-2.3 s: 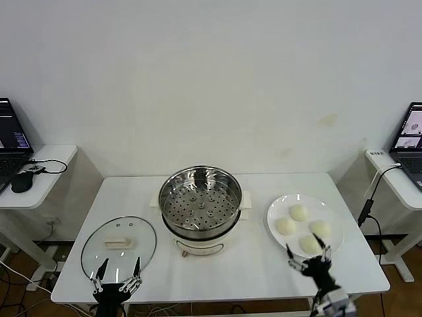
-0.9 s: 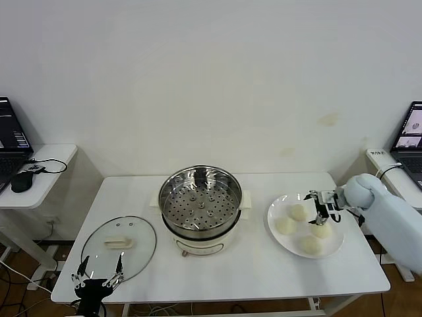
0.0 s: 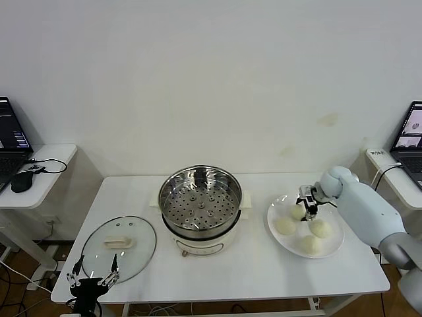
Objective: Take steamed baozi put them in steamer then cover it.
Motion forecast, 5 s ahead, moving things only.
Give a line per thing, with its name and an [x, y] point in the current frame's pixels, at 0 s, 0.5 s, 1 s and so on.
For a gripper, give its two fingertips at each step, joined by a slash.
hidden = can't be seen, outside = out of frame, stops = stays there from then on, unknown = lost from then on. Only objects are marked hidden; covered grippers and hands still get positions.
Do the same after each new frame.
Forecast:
white steamed baozi: [299, 212] [299, 203] [272, 167] [218, 167] [207, 177] [198, 185] stops
robot's left gripper: [83, 257]/[115, 255] [81, 256]/[113, 254] [80, 253]/[112, 251] [72, 255]/[105, 252] [71, 256]/[104, 252] [70, 256]/[103, 252] [69, 253]/[103, 250] [75, 246]/[109, 244] [75, 248]/[108, 248] [70, 253]/[103, 252] [67, 254]/[101, 252]
robot's right gripper: [298, 204]/[302, 220] [295, 186]/[299, 202] [252, 154]/[258, 170] [204, 165]/[216, 179] [192, 179]/[207, 189] [190, 179]/[208, 188] [196, 165]/[214, 181] [254, 163]/[264, 186] [290, 196]/[298, 219] [287, 214]/[294, 236] [284, 217]/[289, 237]

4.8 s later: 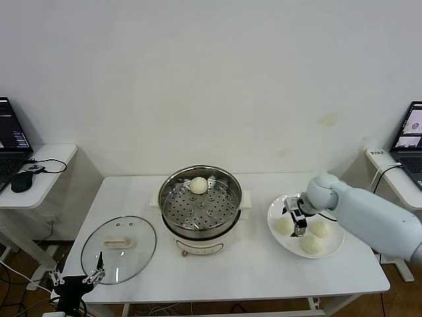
white steamed baozi: [286, 226] [286, 225] [276, 205] [259, 172] [202, 180] [182, 199] stops
robot's left gripper: [67, 254]/[101, 252] [68, 254]/[101, 252] [67, 252]/[101, 250] [67, 248]/[101, 247] [60, 247]/[95, 245] [62, 247]/[97, 245] [62, 243]/[96, 241] [67, 244]/[101, 243] [72, 248]/[105, 247] [71, 250]/[104, 249] [69, 251]/[102, 250]
robot's right gripper: [284, 216]/[290, 237] [285, 218]/[290, 234] [284, 200]/[288, 214] [245, 162]/[248, 178] [198, 179]/[199, 195] [183, 192]/[184, 209] [196, 173]/[201, 196] [264, 182]/[273, 206] [304, 215]/[313, 239] [312, 230]/[320, 253] [308, 235]/[315, 254]

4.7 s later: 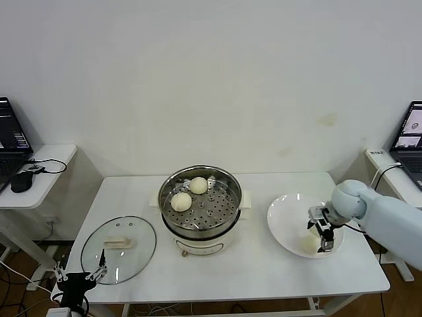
white steamed baozi: [311, 244] [311, 242] [303, 212] [274, 188] [223, 181] [207, 203] [197, 216] stops
robot's left gripper: [70, 251]/[103, 250] [69, 251]/[102, 250] [68, 248]/[102, 247] [66, 245]/[99, 244] [57, 246]/[92, 244] [51, 247]/[87, 244] [52, 246]/[87, 243] [53, 240]/[88, 238] [62, 237]/[96, 237] [67, 240]/[100, 240] [66, 241]/[99, 241]
robot's right gripper: [308, 231]/[317, 254] [309, 236]/[314, 252] [305, 215]/[310, 230] [266, 167]/[271, 183] [207, 181]/[216, 196] [193, 206]/[206, 218] [189, 204]/[209, 220] [222, 171]/[237, 193] [294, 182]/[301, 206] [323, 205]/[329, 228] [325, 216]/[330, 238]

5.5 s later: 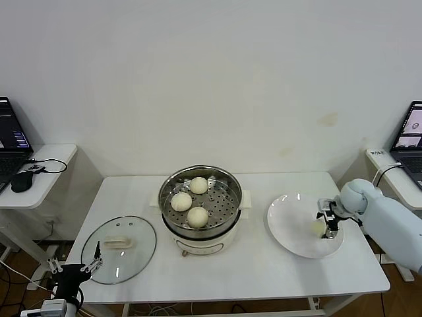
white steamed baozi: [320, 228] [323, 221] [293, 211] [256, 200] [219, 188] [218, 192] [217, 195] stops
robot's left gripper: [65, 242]/[98, 242] [63, 242]/[97, 241] [68, 239]/[101, 239] [65, 241]/[99, 240] [61, 241]/[95, 240] [60, 240]/[95, 239] [59, 239]/[93, 238] [63, 240]/[97, 238] [63, 238]/[96, 241] [81, 236]/[97, 251] [105, 237]/[113, 253]
robot's right gripper: [319, 219]/[323, 238] [321, 216]/[324, 231] [302, 179]/[305, 195] [245, 162]/[246, 179] [221, 183]/[222, 199] [217, 190]/[218, 207] [221, 172]/[220, 196] [232, 163]/[220, 185] [278, 177]/[256, 190] [330, 215]/[303, 219] [346, 237]/[318, 238]

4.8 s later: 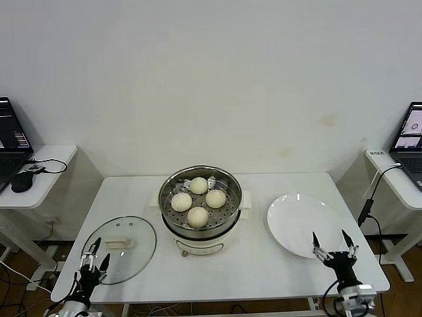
glass lid with cream handle: [119, 250] [119, 250] [119, 250] [113, 246] [104, 239] [94, 232] [113, 211] [150, 198] [188, 193] [198, 195] [200, 197]
robot's left gripper: [99, 238]/[108, 253] [109, 232]/[115, 248] [111, 221]/[116, 237] [110, 219]/[116, 234] [112, 224]/[114, 229] [92, 214]/[93, 216] [94, 184]/[95, 185] [142, 171]/[143, 173] [180, 166]/[180, 168] [194, 168]/[194, 170] [196, 172]/[196, 173]
robot's right gripper: [342, 231]/[314, 232] [348, 245]/[320, 245] [346, 252]/[318, 252] [343, 254]/[316, 255] [341, 255]/[314, 256] [337, 255]/[310, 256] [329, 256]/[302, 258] [320, 259]/[294, 261] [313, 261]/[287, 265] [311, 264]/[285, 268] [309, 265]/[284, 270]

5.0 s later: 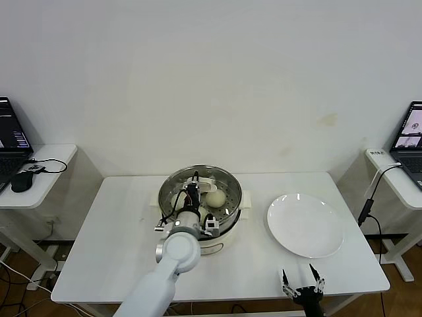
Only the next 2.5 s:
robot's left gripper: [196, 172]/[196, 173] [197, 170]/[198, 175] [193, 167]/[197, 184] [160, 182]/[181, 201] [121, 223]/[153, 227] [102, 255]/[133, 252]
robot's right gripper: [309, 265]/[284, 270] [307, 266]/[281, 270] [305, 267]/[280, 272] [306, 269]/[280, 274] [304, 267]/[279, 273] [300, 263]/[274, 270]

